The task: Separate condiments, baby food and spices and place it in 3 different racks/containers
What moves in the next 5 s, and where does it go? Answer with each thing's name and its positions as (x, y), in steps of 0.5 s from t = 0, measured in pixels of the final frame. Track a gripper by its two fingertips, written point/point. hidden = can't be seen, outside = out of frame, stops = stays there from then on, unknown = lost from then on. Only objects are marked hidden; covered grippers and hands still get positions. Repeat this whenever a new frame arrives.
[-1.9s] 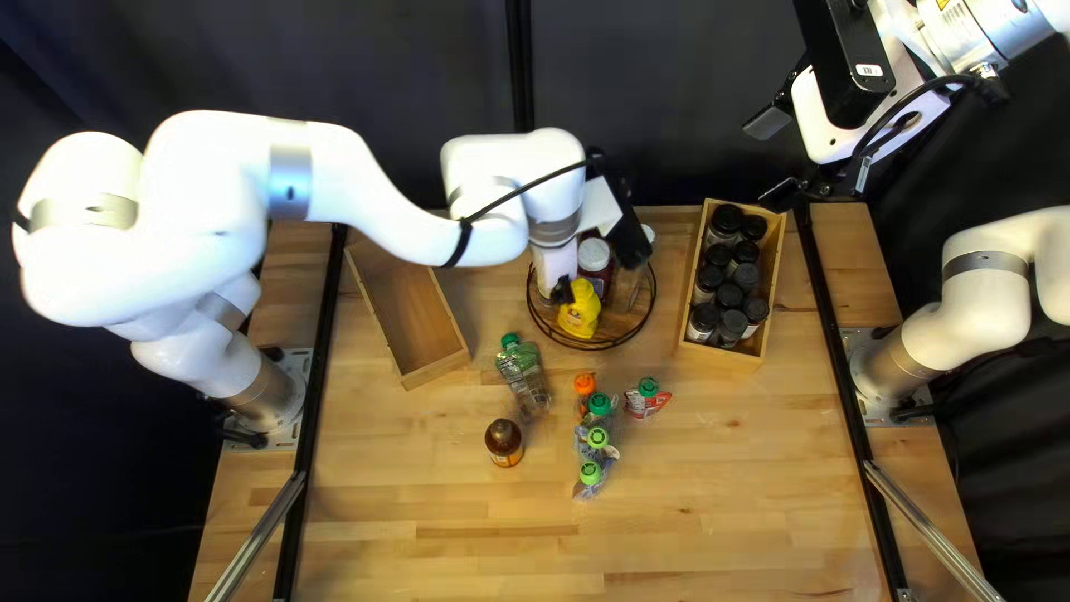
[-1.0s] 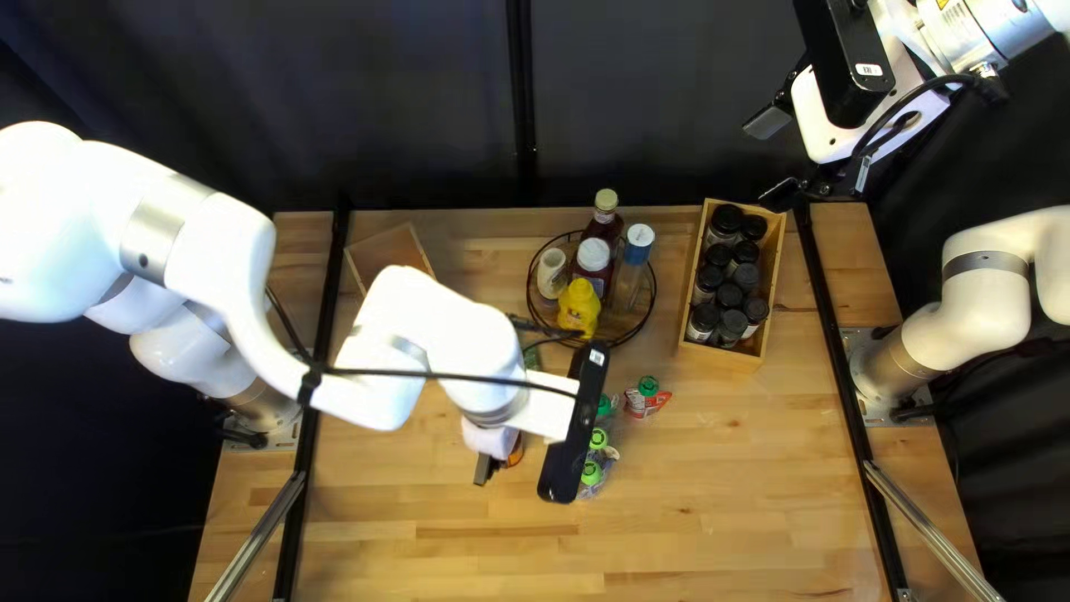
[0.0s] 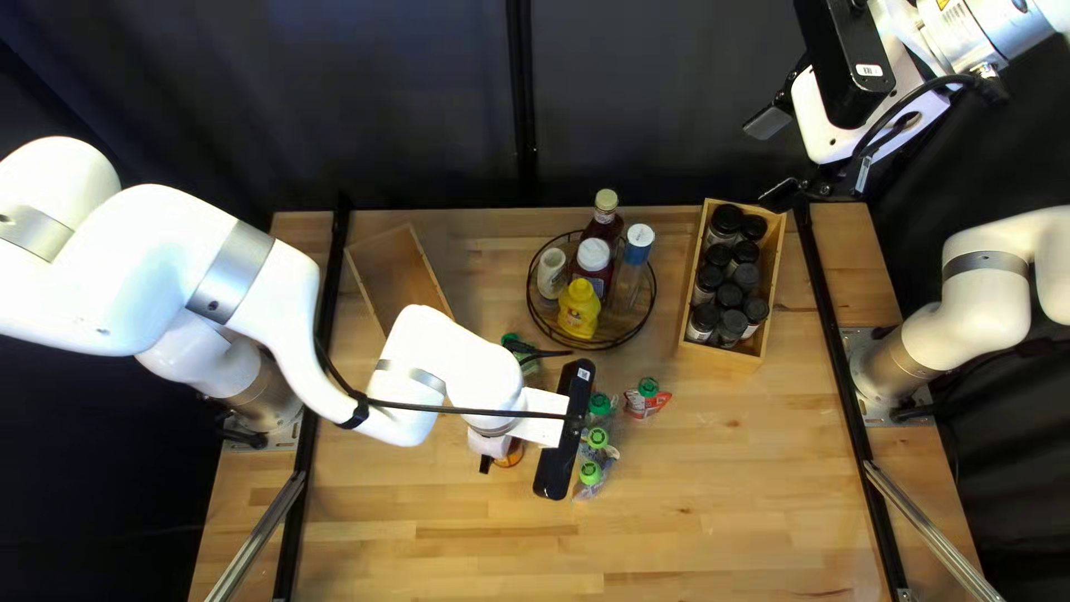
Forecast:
amber bottle with brown cap: (505, 443) (523, 423) (558, 381) (593, 338) (611, 317) stops
left gripper: (492, 463)/(503, 425) (510, 440)/(521, 404) (552, 392)/(557, 357) (593, 345)/(592, 310) (616, 322)/(612, 287) (622, 315)/(617, 280) (618, 320)/(613, 279) (617, 338)/(611, 284) (580, 381)/(594, 330) (545, 415)/(581, 372) (554, 405)/(585, 372)

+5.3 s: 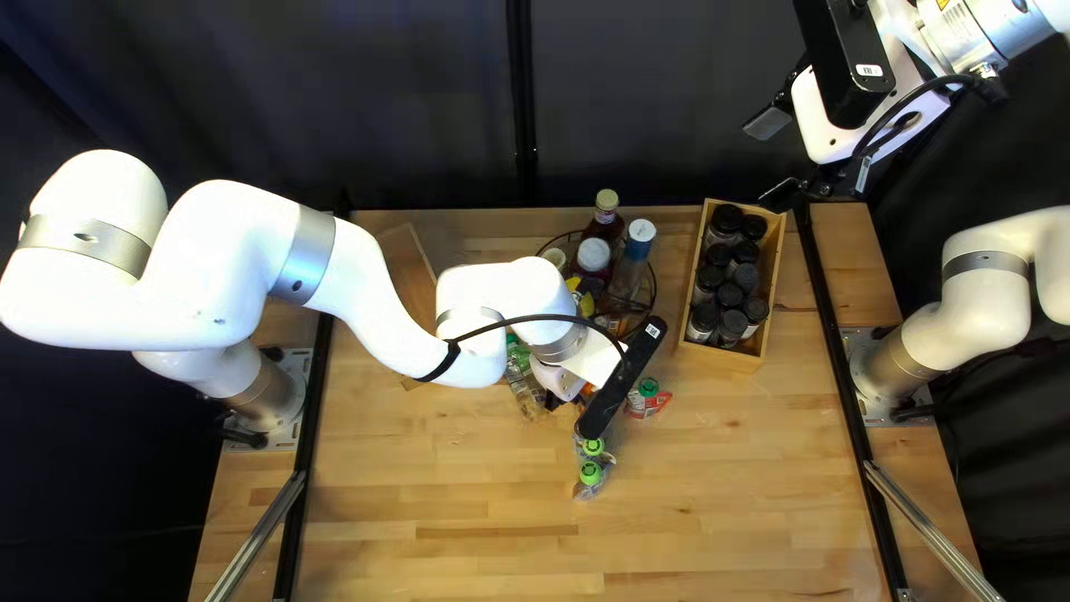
orange-capped baby food pouch: (585, 400) (560, 390) (481, 348) (411, 285) (404, 263) (408, 265) hidden hidden (406, 261) stops
left gripper: (567, 398)/(583, 380) (542, 387)/(555, 372) (461, 348)/(470, 331) (399, 287)/(399, 270) (395, 262)/(391, 245) (401, 266)/(392, 240) (415, 301)/(412, 260) (445, 371)/(470, 325) (475, 441)/(529, 396) (476, 434)/(532, 392) (478, 427)/(533, 388)

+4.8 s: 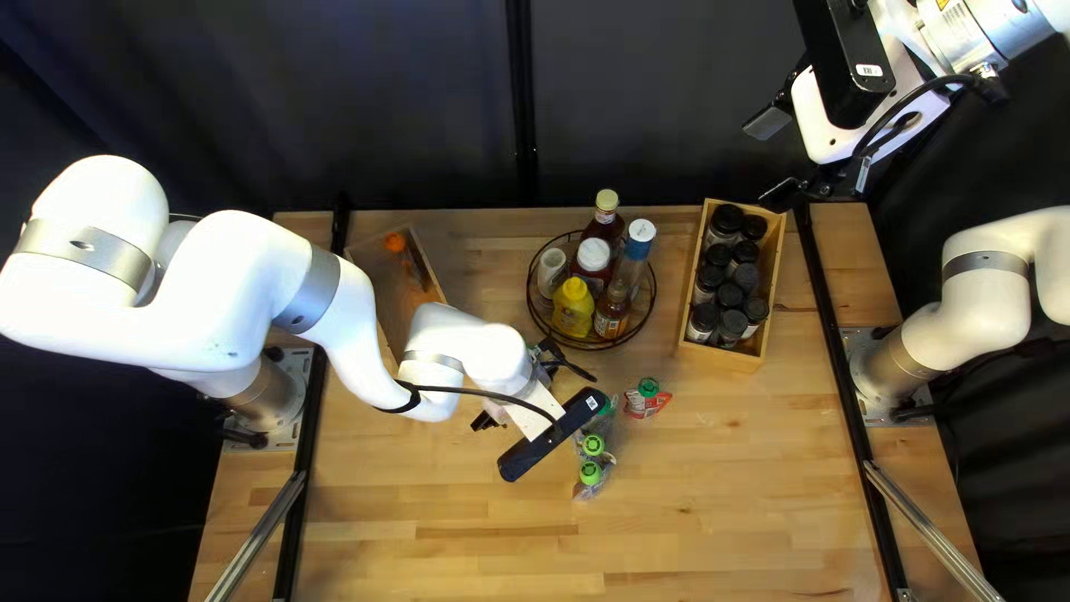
left gripper: (476, 428)/(533, 388) (480, 426)/(533, 388) (507, 406)/(523, 393) (487, 430)/(535, 393) (492, 428)/(538, 393) (507, 411)/(522, 399) (468, 399)/(483, 389) (437, 378)/(452, 368) (410, 349)/(426, 341) (384, 331)/(409, 320) (377, 364)/(433, 334)

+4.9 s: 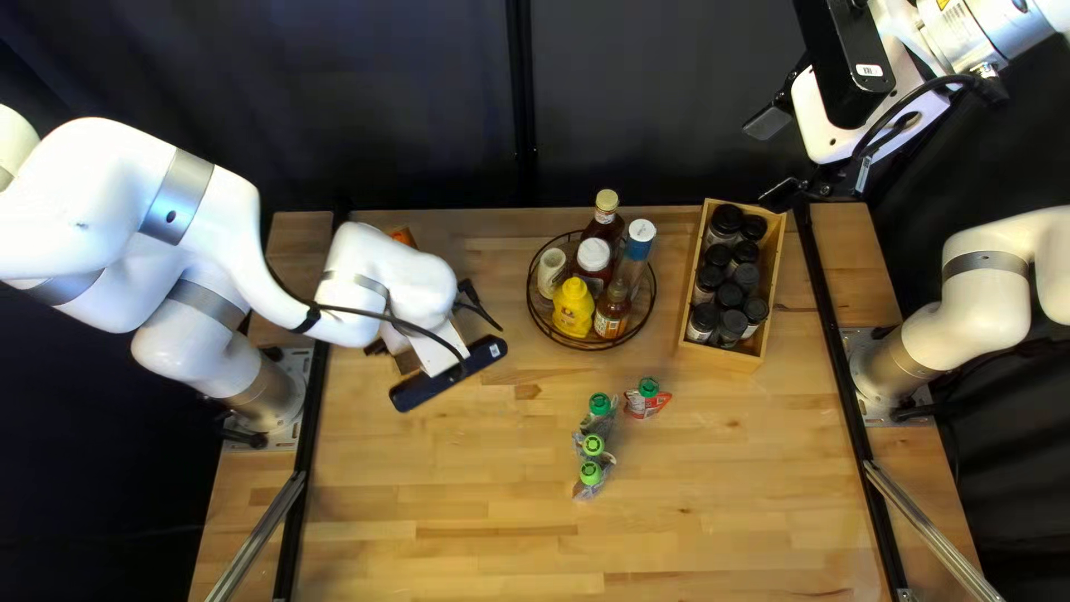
grey pouch with dark green cap: (595, 421) (595, 421) (595, 421) (595, 421) (592, 412) (588, 403) (565, 386) (483, 341) (426, 313) (424, 314) (427, 322)
left gripper: (369, 351)/(426, 324) (417, 428)/(468, 383) (507, 439)/(520, 391) (594, 447)/(570, 398) (594, 427)/(575, 390) (594, 407)/(580, 382) (574, 380)/(563, 366) (492, 334)/(479, 321) (433, 303)/(418, 293) (437, 307)/(415, 297) (472, 326)/(425, 300)

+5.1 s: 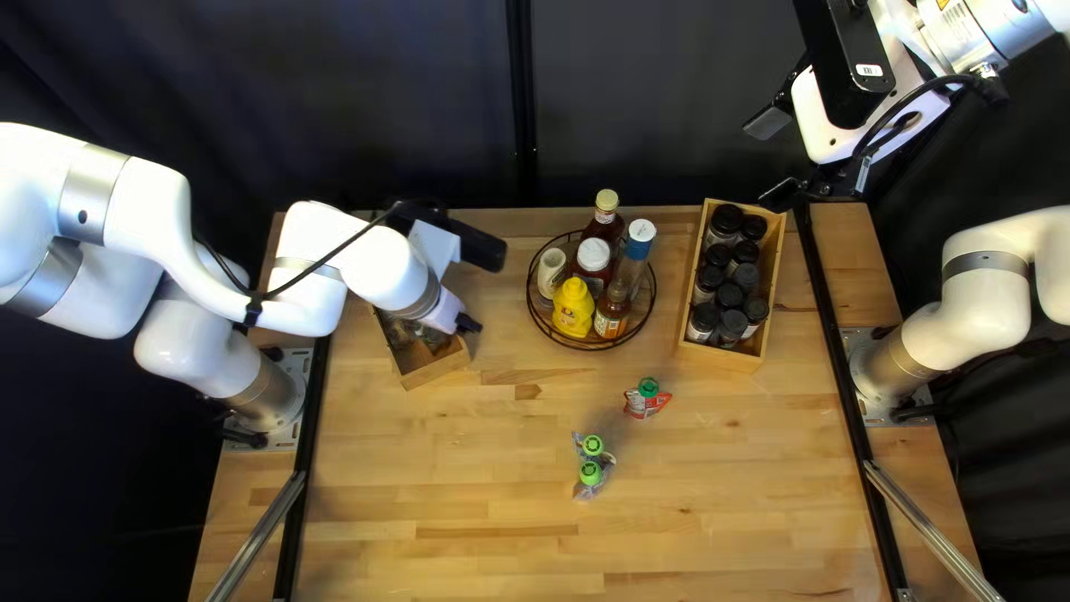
red pouch with green cap: (645, 400) (645, 400) (645, 400) (645, 400) (645, 399) (625, 394) (533, 381) (458, 376) (399, 352) (387, 300) (388, 283)
left gripper: (478, 329)/(426, 301) (528, 410)/(491, 367) (590, 450)/(578, 395) (619, 440)/(616, 386) (635, 431)/(633, 384) (612, 402)/(612, 384) (517, 377)/(527, 363) (439, 363)/(454, 351) (377, 327)/(394, 317) (364, 272)/(382, 262) (368, 268)/(391, 252)

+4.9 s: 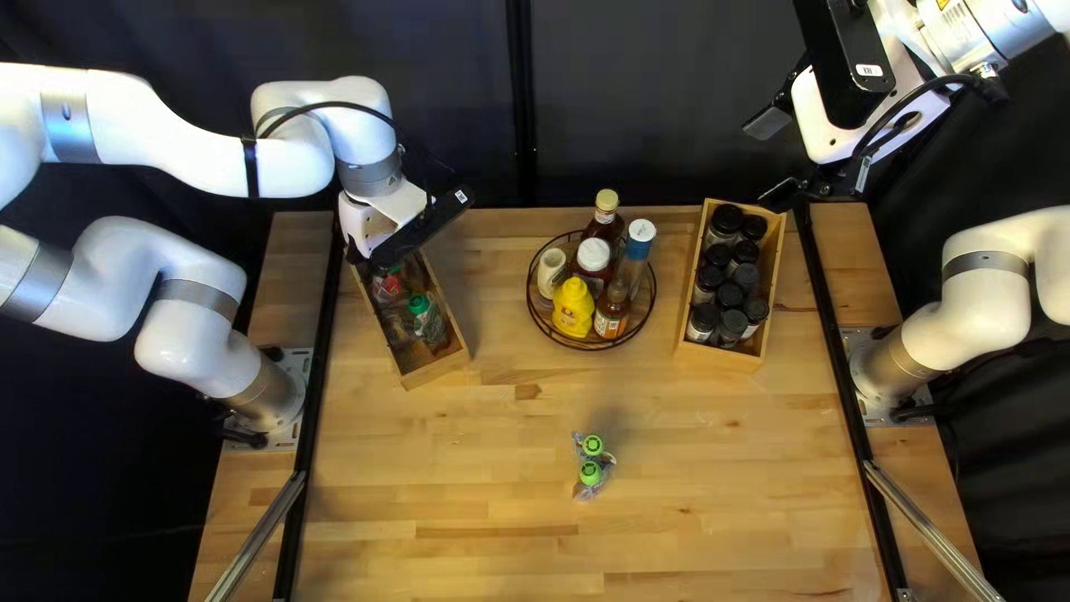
red pouch with green cap: (388, 283) hidden hidden (393, 261) (393, 261) (393, 261) (393, 261) hidden hidden hidden hidden
pouch with lime green cap: (595, 453) (595, 453) (595, 453) (595, 453) hidden (593, 452) (543, 423) (471, 399) (400, 365) (373, 328) hidden
left gripper: (364, 258)/(383, 246) (377, 302)/(417, 273) (413, 368)/(462, 328) (483, 428)/(533, 386) (527, 467)/(578, 426) (552, 462)/(595, 432) (517, 423)/(540, 408) (452, 394)/(468, 385) (381, 358)/(398, 350) (355, 310)/(379, 300) (358, 288)/(401, 271)

